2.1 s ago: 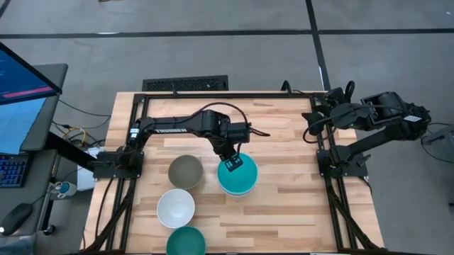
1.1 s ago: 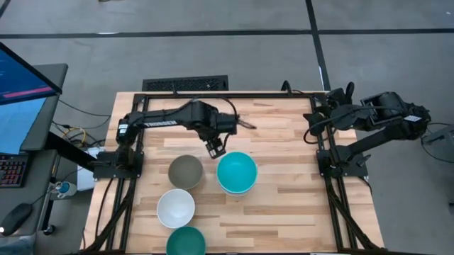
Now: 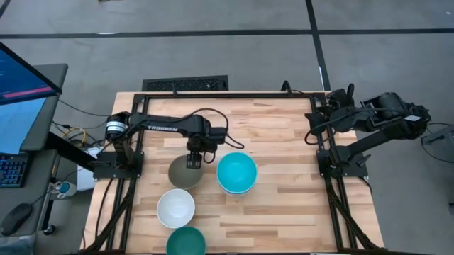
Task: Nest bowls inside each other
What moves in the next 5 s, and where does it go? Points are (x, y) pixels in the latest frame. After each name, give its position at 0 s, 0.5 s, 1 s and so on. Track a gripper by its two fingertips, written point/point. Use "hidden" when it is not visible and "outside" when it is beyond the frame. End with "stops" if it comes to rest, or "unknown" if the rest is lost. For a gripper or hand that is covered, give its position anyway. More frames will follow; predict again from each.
olive gray bowl: (186, 172) (186, 172) (185, 172) (194, 156) (218, 138) (225, 152) (233, 167) (237, 170) stops
robot's left gripper: (195, 150)/(194, 159) (189, 154)/(188, 162) (187, 155)/(187, 157) (191, 140)/(191, 140) (213, 125)/(213, 125) (233, 149)/(233, 149) (228, 155)/(228, 155) (227, 156)/(227, 157) (226, 156)/(227, 158) (225, 155)/(227, 157) (225, 148)/(228, 155)
robot's right gripper: (305, 115)/(317, 109) (305, 115)/(317, 109) (305, 114)/(317, 107) (305, 114)/(317, 107) (305, 112)/(317, 106) (305, 112)/(317, 106) (303, 117)/(315, 111) (297, 122)/(309, 116) (281, 127)/(289, 119) (272, 134)/(281, 125) (271, 135)/(280, 126)

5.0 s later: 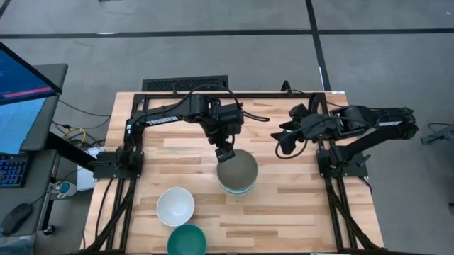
robot's left gripper: (225, 148)/(228, 155) (225, 145)/(226, 148) (230, 143)/(231, 146) (222, 141)/(222, 143) (223, 151)/(224, 152) (189, 159)/(189, 159) (158, 181)/(158, 181) (166, 180)/(168, 187) (171, 184)/(172, 193) stops
robot's right gripper: (271, 135)/(280, 126) (271, 132)/(280, 123) (266, 138)/(275, 129) (246, 155)/(254, 145) (259, 137)/(267, 129) (281, 129)/(289, 120) (277, 132)/(286, 123) stops

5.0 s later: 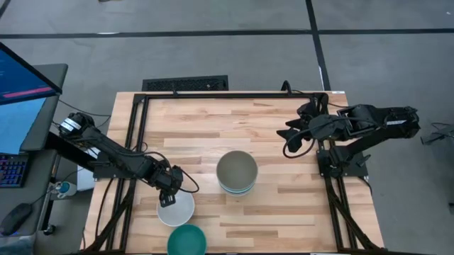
white bowl: (175, 207) (178, 202) (203, 169) (222, 166) (234, 165) stops
robot's left gripper: (172, 186)/(173, 191) (174, 186)/(174, 186) (197, 156)/(197, 156) (227, 150)/(227, 150) (227, 151)/(227, 151) (233, 150)/(233, 150) (230, 149)/(231, 150) (226, 146)/(230, 151) (210, 126)/(213, 135) (171, 159)/(173, 167) (173, 209)/(173, 216)
robot's right gripper: (277, 132)/(286, 124) (277, 132)/(286, 124) (277, 132)/(286, 124) (277, 133)/(286, 124) (280, 137)/(290, 128) (281, 134)/(291, 125) (281, 132)/(291, 123) (281, 122)/(293, 115) stops

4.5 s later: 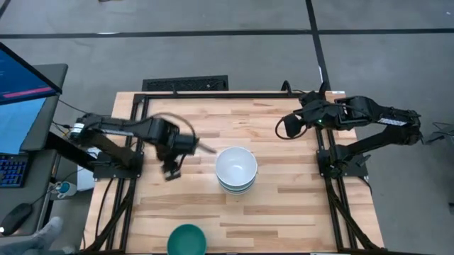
dark green bowl: (187, 244) (187, 244) (187, 244) (191, 232) (203, 201) (215, 171) (225, 164) (234, 162) stops
robot's left gripper: (171, 159)/(173, 167) (173, 209)/(173, 216) (175, 219)/(176, 226) (181, 222)/(183, 229) (184, 221)/(184, 222) (203, 167)/(204, 167) (223, 151)/(223, 151) (229, 151)/(229, 151) (222, 149)/(224, 151) (219, 143)/(224, 149) (217, 136)/(221, 141)
robot's right gripper: (282, 118)/(294, 112) (282, 120)/(293, 113) (282, 121)/(293, 113) (281, 121)/(293, 114) (281, 127)/(292, 118) (284, 128)/(294, 119) (285, 126)/(295, 117) stops

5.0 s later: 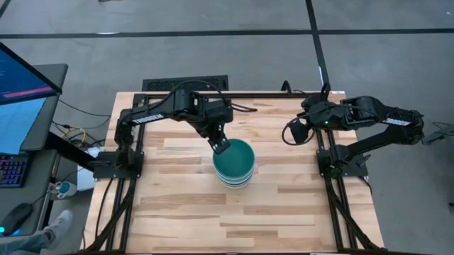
robot's left gripper: (217, 136)/(221, 141) (215, 125)/(216, 127) (178, 96)/(179, 99) (165, 130)/(164, 133) (149, 132)/(148, 135) (174, 131)/(174, 133) (182, 142)/(182, 143) (182, 145)/(183, 147) stops
robot's right gripper: (287, 125)/(297, 116) (287, 125)/(298, 116) (319, 93)/(322, 74) (326, 120)/(323, 102) (310, 138)/(309, 121) (288, 146)/(289, 133) (282, 145)/(286, 132) stops

